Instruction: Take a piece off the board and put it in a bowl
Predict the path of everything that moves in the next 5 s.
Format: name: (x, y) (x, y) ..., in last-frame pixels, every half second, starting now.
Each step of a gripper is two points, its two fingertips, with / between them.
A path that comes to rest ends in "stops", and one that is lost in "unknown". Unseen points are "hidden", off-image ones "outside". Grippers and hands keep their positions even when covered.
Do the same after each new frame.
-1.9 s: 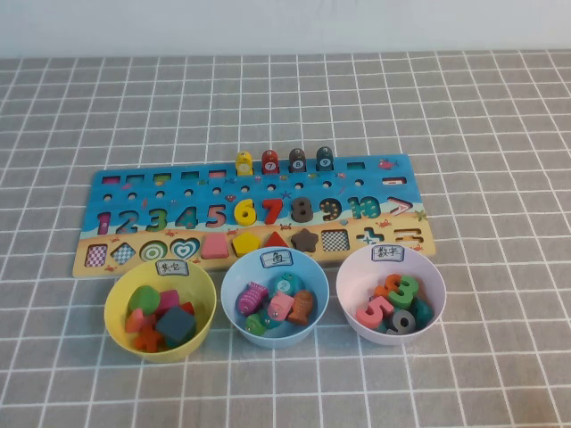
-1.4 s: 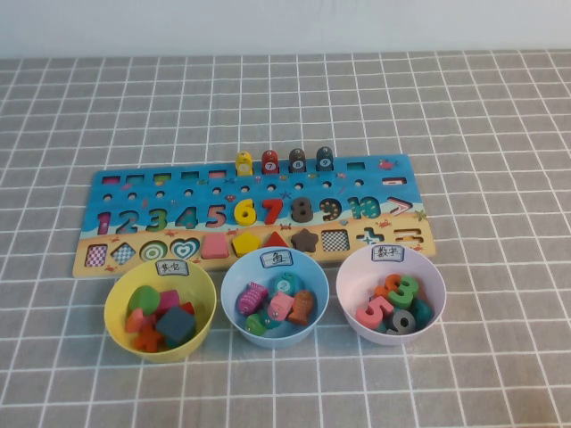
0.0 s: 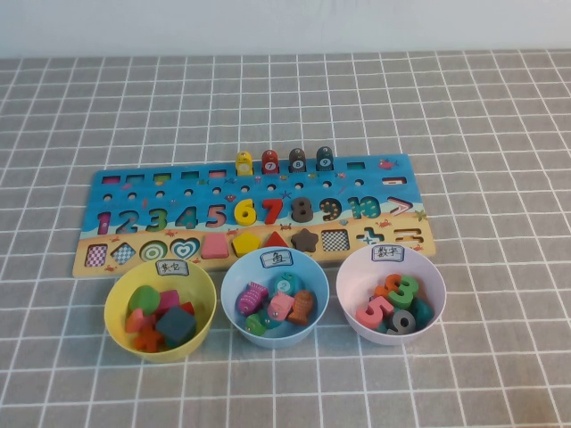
robot's left gripper: outside outside (41, 250)/(41, 250) (143, 211)/(143, 211) (178, 202)/(178, 202) (204, 219)/(203, 228) (215, 219)/(211, 248) (221, 217)/(216, 246) (220, 228)/(215, 257) (216, 223)/(212, 251) (220, 230)/(216, 258)

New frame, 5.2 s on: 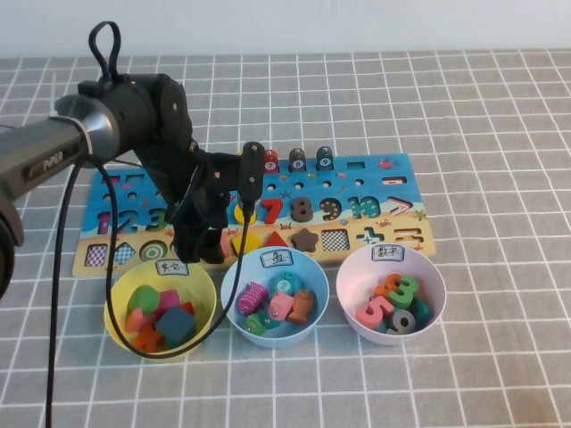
pink trapezoid block: (215, 245) (215, 245) (214, 242) (212, 234) (204, 215) (178, 162) (150, 172) (113, 267) (130, 319) (137, 322) (143, 325)
robot's left gripper: (219, 230)/(216, 257) (220, 232)/(216, 259) (218, 237)/(215, 257) (216, 226)/(213, 245) (209, 200)/(209, 220) (166, 139)/(182, 156) (140, 128)/(160, 143) (92, 243)/(117, 256) (100, 307)/(126, 319) (110, 311)/(134, 321) (116, 311)/(140, 321)

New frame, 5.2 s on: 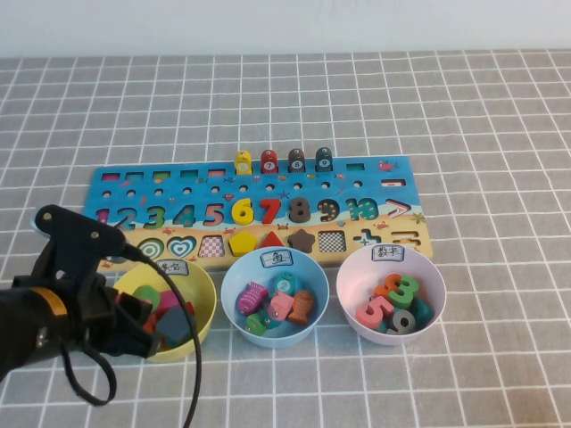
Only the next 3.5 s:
robot's left gripper: (118, 302)/(142, 313) (128, 313)/(154, 323) (110, 289)/(144, 302) (42, 300)/(43, 300) (8, 333)/(8, 333) outside outside outside

